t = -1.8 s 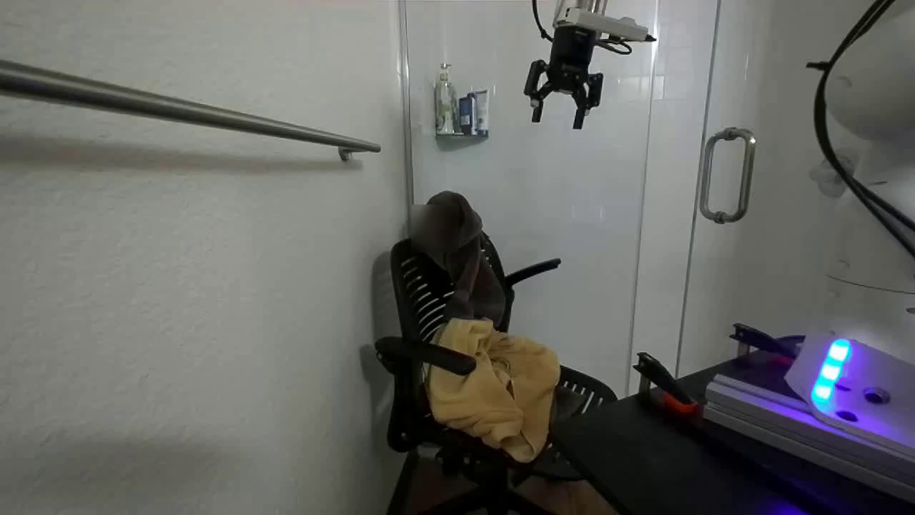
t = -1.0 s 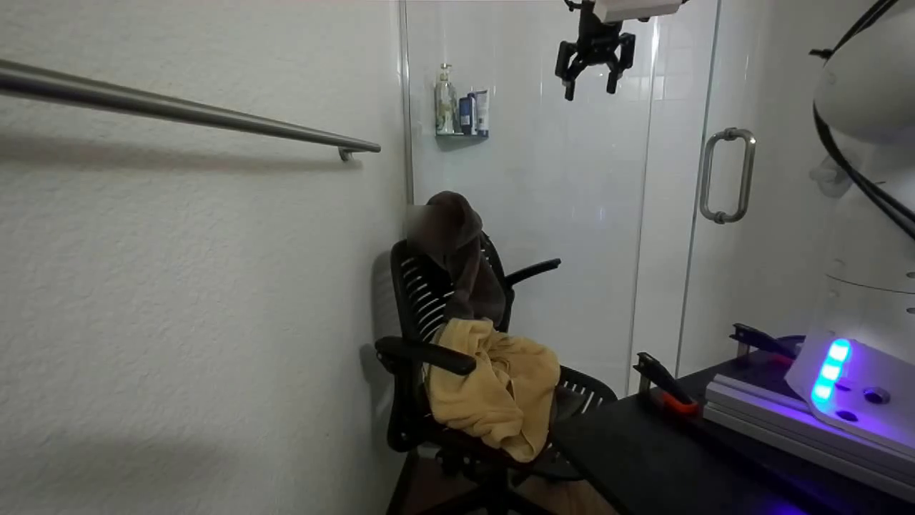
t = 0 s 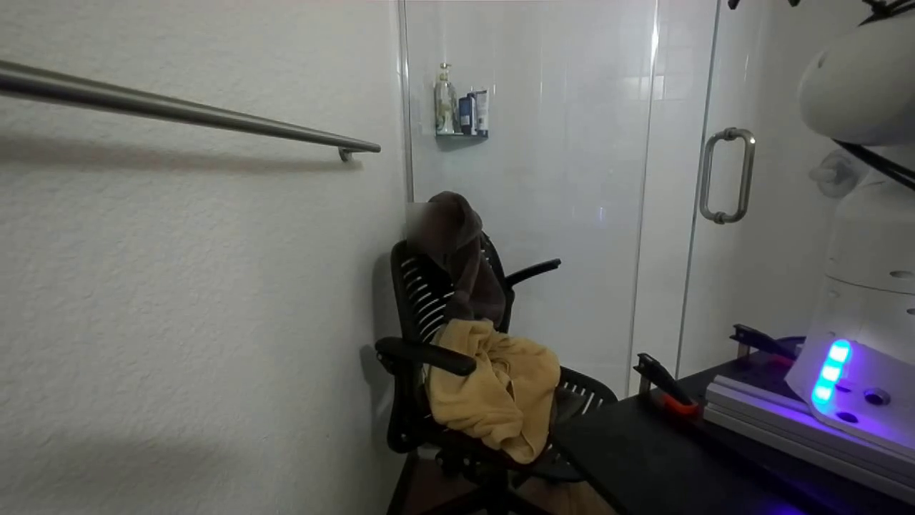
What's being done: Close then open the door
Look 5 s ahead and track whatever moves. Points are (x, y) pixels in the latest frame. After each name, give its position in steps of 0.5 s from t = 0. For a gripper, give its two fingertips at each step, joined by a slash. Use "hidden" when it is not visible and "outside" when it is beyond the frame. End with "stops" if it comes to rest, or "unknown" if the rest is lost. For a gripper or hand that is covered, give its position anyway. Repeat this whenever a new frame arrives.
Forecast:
glass shower door with metal handle: (765, 192) (765, 192) (765, 192) (765, 192) (765, 192) (765, 192) (763, 192) (761, 192) (758, 191) (754, 190) (747, 189)
gripper: (788, 1)/(733, 5) outside outside outside (794, 25)/(745, 26) (760, 32)/(716, 34) (728, 31)/(690, 27) (729, 34)/(692, 30) (730, 60)/(693, 56) (721, 78)/(686, 72) (733, 70)/(697, 72)

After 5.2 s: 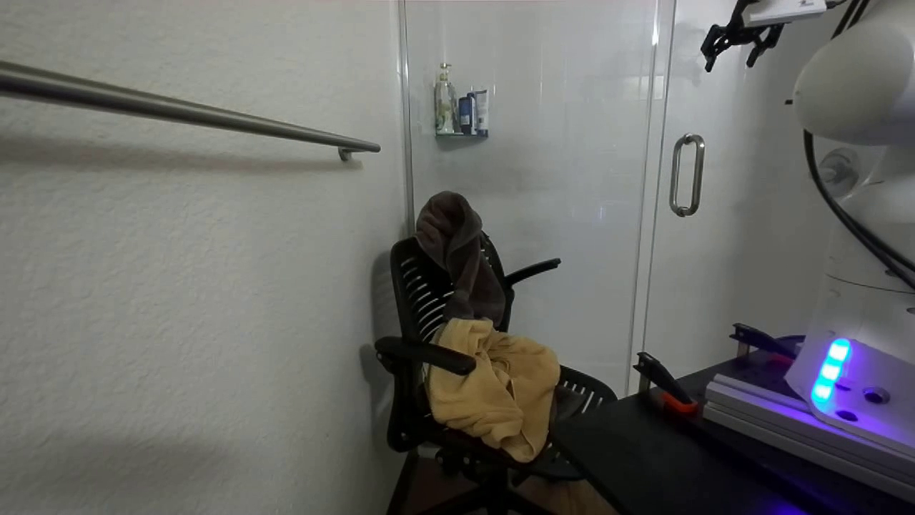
gripper: (748, 64)/(710, 70) (759, 82)/(719, 88) (765, 108)/(724, 113) (767, 126)/(726, 129) (753, 133)/(716, 134) (745, 127)/(711, 129) (738, 138)/(704, 140) (694, 152)/(665, 157) (687, 156)/(662, 162) (690, 154)/(679, 156) (688, 154)/(680, 155)

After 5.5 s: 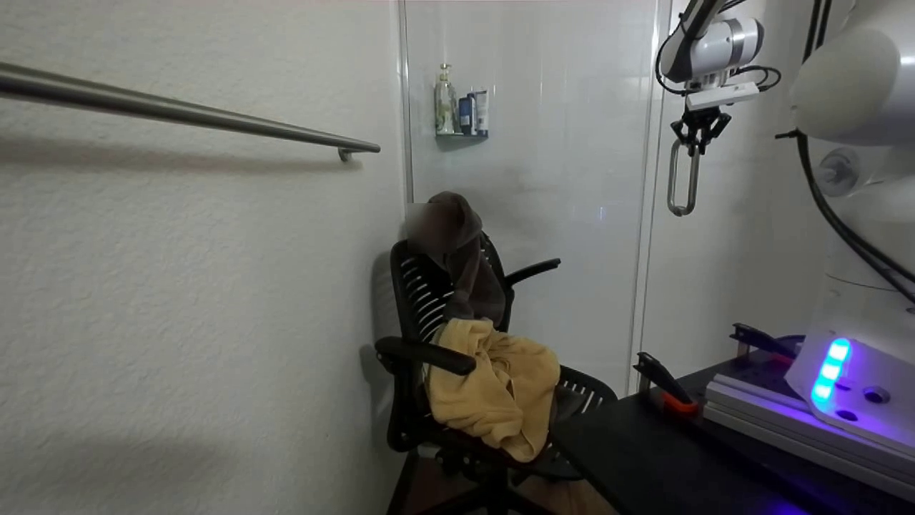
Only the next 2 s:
glass shower door with metal handle: (742, 189) (753, 190) (766, 192) (779, 193) (781, 193)
gripper: (700, 153)/(692, 154) (725, 150)/(715, 152) (759, 146)/(748, 150) (789, 143)/(771, 148) (756, 126)/(719, 134)

